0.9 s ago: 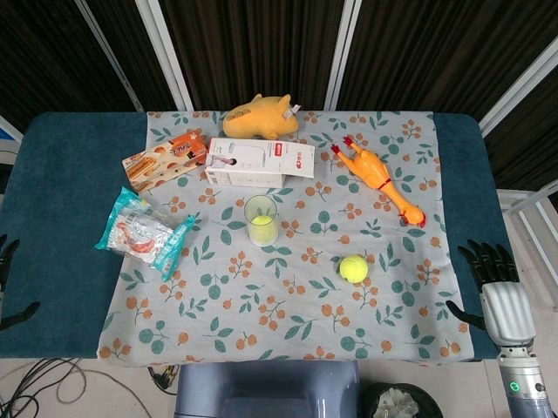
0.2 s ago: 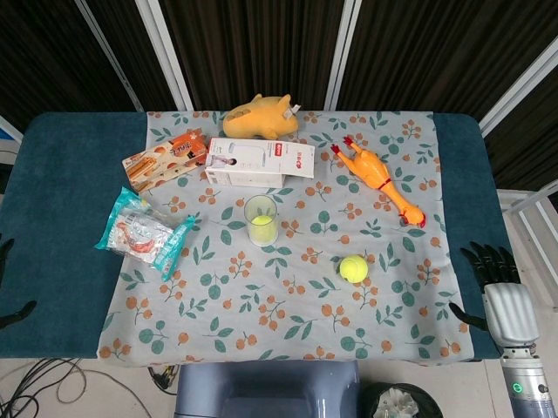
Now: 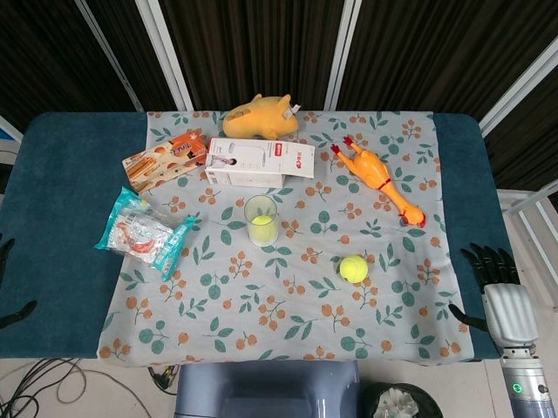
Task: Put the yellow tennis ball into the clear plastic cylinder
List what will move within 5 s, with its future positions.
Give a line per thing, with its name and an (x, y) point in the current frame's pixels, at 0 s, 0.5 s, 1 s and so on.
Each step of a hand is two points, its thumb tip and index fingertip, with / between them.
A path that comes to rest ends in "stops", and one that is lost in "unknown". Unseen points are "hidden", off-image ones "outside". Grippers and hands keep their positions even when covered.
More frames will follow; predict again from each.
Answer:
yellow tennis ball: (354, 269) (354, 269) (354, 269) (353, 270) (353, 269) (348, 254) (323, 208) (282, 198) (267, 211) (264, 215) (261, 217)
left robot hand: (35, 302)/(13, 239) (37, 302)/(15, 239) (33, 300)/(10, 238) (30, 299)/(6, 237) (27, 298)/(2, 236) (26, 298)/(0, 236) (26, 299)/(0, 236) (27, 299)/(2, 236) (26, 298)/(1, 236) (24, 298)/(0, 235) (30, 300)/(4, 237)
right robot hand: (450, 306)/(461, 250) (425, 307)/(428, 251) (373, 302)/(365, 248) (358, 296)/(350, 254) (346, 287)/(340, 257) (337, 267)/(334, 244) (312, 223)/(309, 196) (273, 213)/(268, 184) (267, 222)/(258, 184) (267, 220)/(257, 174) (346, 203)/(337, 151)

